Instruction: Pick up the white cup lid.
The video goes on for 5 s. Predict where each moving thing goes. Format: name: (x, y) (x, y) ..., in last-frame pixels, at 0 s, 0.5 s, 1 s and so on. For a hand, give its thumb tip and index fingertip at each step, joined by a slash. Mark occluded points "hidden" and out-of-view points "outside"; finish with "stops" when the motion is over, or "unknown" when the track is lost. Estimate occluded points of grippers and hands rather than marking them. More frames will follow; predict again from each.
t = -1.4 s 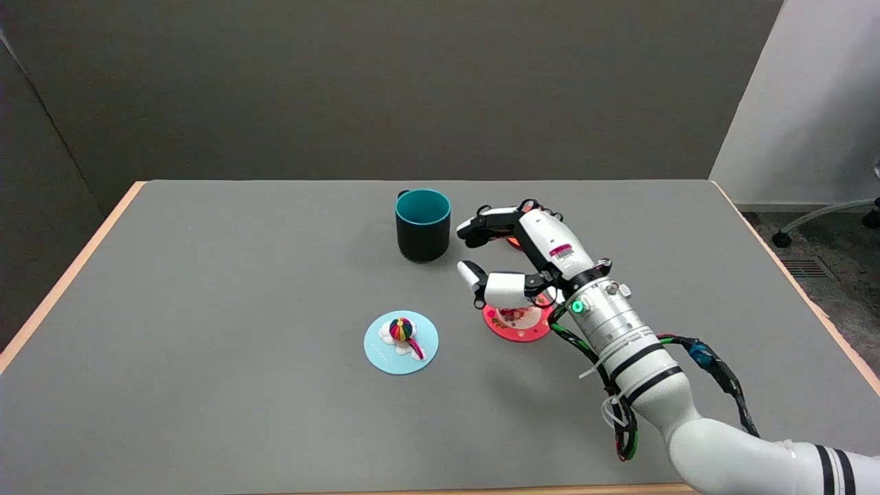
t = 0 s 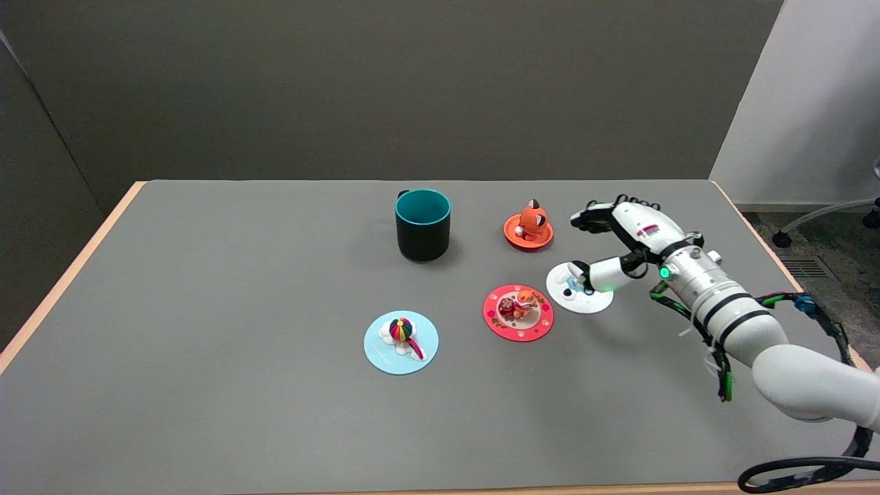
white five-fingered robot hand: (571, 267)/(572, 221) (583, 284)/(582, 240) (589, 291)/(585, 249) (589, 288)/(580, 248) (589, 293)/(578, 254) (585, 295)/(575, 258) (583, 293)/(574, 261) (582, 289)/(572, 265) (581, 285)/(571, 269) (579, 282)/(572, 267) (578, 278)/(574, 264)

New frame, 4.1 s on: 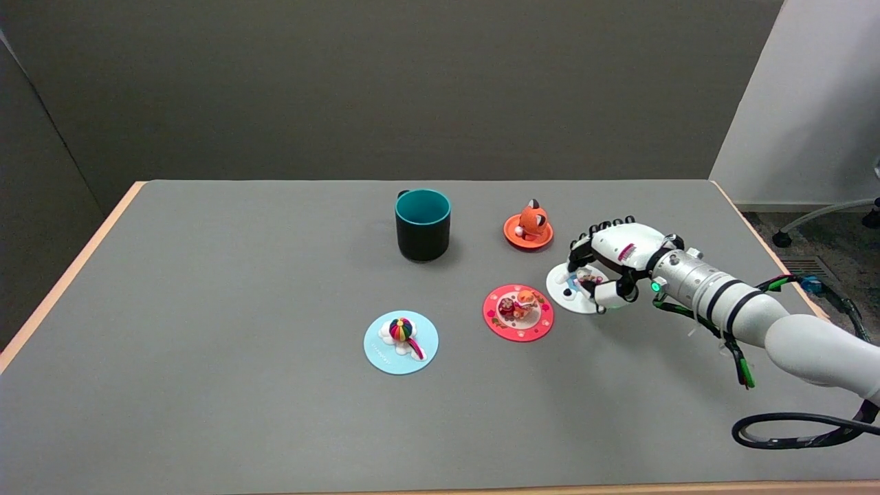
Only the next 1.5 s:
white cup lid: (579, 287) (578, 282) (578, 277) (561, 262)
white five-fingered robot hand: (580, 285)/(571, 269) (579, 281)/(572, 266) (578, 277)/(574, 263) (565, 262)/(562, 247)

